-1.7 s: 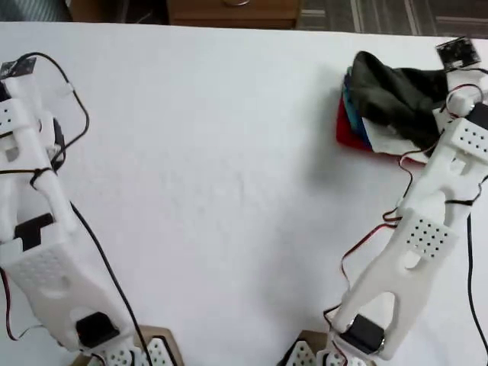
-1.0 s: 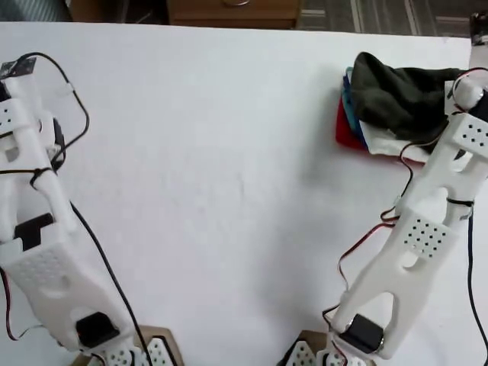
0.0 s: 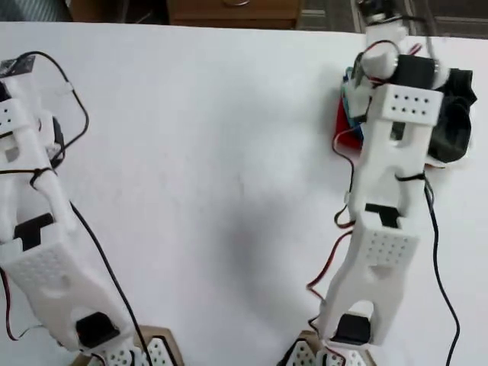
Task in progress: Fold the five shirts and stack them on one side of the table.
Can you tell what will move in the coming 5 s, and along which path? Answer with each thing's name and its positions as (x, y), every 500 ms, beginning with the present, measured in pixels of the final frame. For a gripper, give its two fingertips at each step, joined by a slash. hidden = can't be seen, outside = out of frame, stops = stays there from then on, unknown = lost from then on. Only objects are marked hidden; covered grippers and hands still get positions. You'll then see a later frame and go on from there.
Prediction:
left gripper: (47, 131)/(40, 133) (47, 131)/(40, 133) (47, 131)/(40, 133) (47, 131)/(40, 133) (47, 131)/(40, 133) (38, 134)/(30, 136) stops
right gripper: (378, 99)/(367, 102) (404, 104)/(390, 104) (428, 99)/(416, 98) (435, 95)/(424, 94) (377, 102)/(361, 106) (364, 126)/(356, 130) (403, 119)/(390, 123) (425, 117)/(411, 122) (433, 113)/(420, 116) (445, 100)/(434, 102) (443, 100)/(434, 101)

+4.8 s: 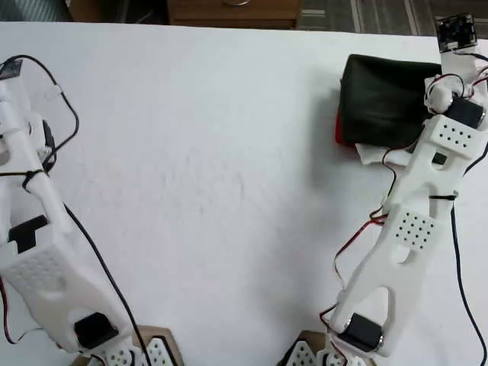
left gripper: (38, 134)/(30, 136) (38, 134)/(30, 136) (38, 134)/(30, 136) (38, 135)/(30, 137) (37, 136)/(30, 139) (36, 138)/(28, 141) (34, 138)/(27, 140) (32, 151)/(24, 153) (55, 195)/(47, 196) (61, 207)/(54, 207) (97, 238)/(89, 237)
right gripper: (446, 101)/(437, 103) (439, 97)/(430, 98) (433, 93)/(424, 93) (441, 93)/(433, 92) (454, 94)/(446, 92) (451, 125)/(443, 123) (454, 134)/(446, 132) (429, 104)/(421, 102) (388, 116)/(380, 117) (394, 100)/(385, 101) (366, 152)/(358, 153)

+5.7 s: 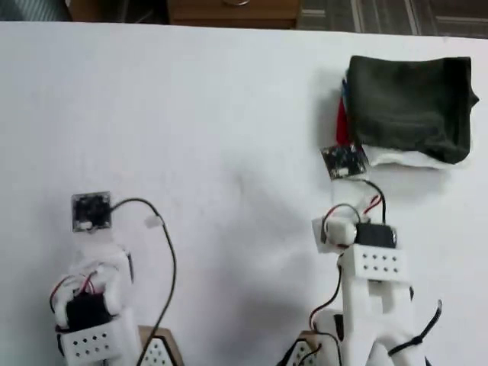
left gripper: (116, 263)/(108, 263) (130, 264)/(122, 264) stops
right gripper: (338, 232)/(330, 233) (330, 254)/(323, 256) (327, 257)/(320, 258) (323, 257)/(315, 258) (316, 260)/(308, 262) (321, 263)/(313, 263) stops

